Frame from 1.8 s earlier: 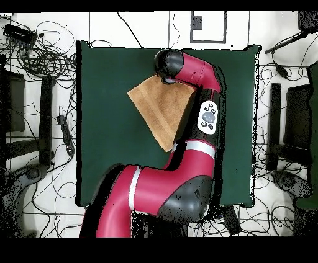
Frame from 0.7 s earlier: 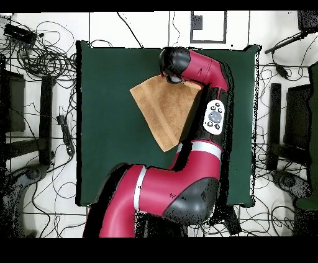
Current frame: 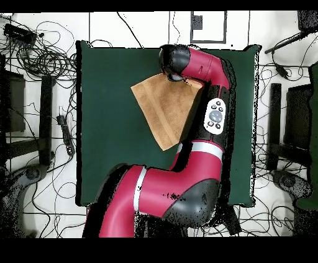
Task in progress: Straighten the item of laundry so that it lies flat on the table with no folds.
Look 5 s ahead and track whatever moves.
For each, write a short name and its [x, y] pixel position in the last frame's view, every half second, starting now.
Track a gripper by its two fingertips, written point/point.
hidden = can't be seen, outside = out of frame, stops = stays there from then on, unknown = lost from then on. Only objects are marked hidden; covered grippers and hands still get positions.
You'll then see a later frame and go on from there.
gripper: [171, 68]/[180, 66] [171, 67]/[181, 65] [172, 67]/[182, 65] [175, 64]/[184, 63] [178, 55]/[189, 53] [180, 52]/[191, 50] [181, 54]/[192, 51] [189, 57]/[200, 55] [194, 65]/[204, 64] [193, 69]/[202, 67] [194, 64]/[204, 62]

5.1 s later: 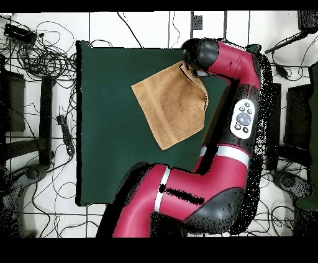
gripper: [195, 63]/[205, 61] [198, 55]/[209, 53] [199, 53]/[211, 51] [199, 52]/[211, 50] [198, 64]/[209, 63] [201, 70]/[212, 69] [203, 72]/[214, 71] [203, 69]/[213, 67] [198, 66]/[209, 65] [194, 69]/[204, 67] [192, 73]/[202, 72]

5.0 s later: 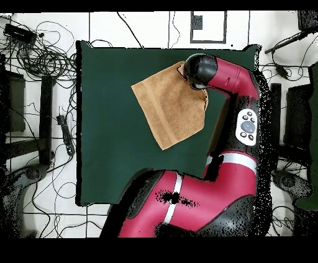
gripper: [192, 73]/[202, 72] [191, 75]/[201, 74] [191, 75]/[201, 74] [193, 69]/[203, 67] [196, 64]/[206, 62] [195, 65]/[206, 63] [190, 64]/[200, 62] [180, 64]/[190, 62] [180, 65]/[190, 62] [184, 66]/[194, 63] [182, 67]/[192, 64]

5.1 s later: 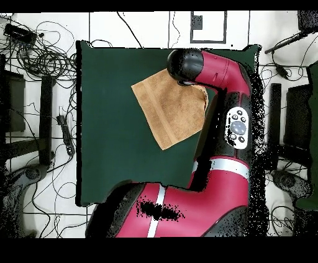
tan towel: [173, 104] [173, 104] [173, 104] [173, 104] [173, 104] [173, 104] [173, 104] [177, 101] [181, 99] stops
gripper: [181, 67]/[192, 64] [181, 67]/[191, 65] [178, 73]/[187, 70] [175, 78]/[185, 75] [175, 78]/[184, 76] [175, 78]/[184, 76] [181, 77]/[190, 76] [207, 79]/[216, 79] [211, 78]/[220, 78] stops

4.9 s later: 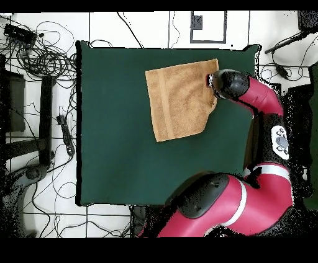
gripper: [210, 78]/[220, 77] [211, 78]/[220, 77] [212, 74]/[223, 73] [214, 71]/[225, 70] [219, 69]/[231, 67] [227, 64]/[239, 63] [240, 55]/[253, 53] [245, 56]/[258, 55] [229, 73]/[242, 72] [219, 83]/[232, 82] [216, 87]/[229, 86]

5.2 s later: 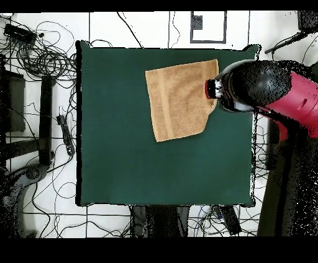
gripper: [214, 89]/[227, 88] [210, 90]/[223, 89] [208, 93]/[220, 91] [204, 98]/[216, 97] [200, 108]/[212, 107] [203, 110]/[215, 109] [205, 104]/[218, 103] [206, 97]/[218, 97] [198, 101]/[209, 100] [184, 104]/[195, 103] [179, 95]/[190, 95]

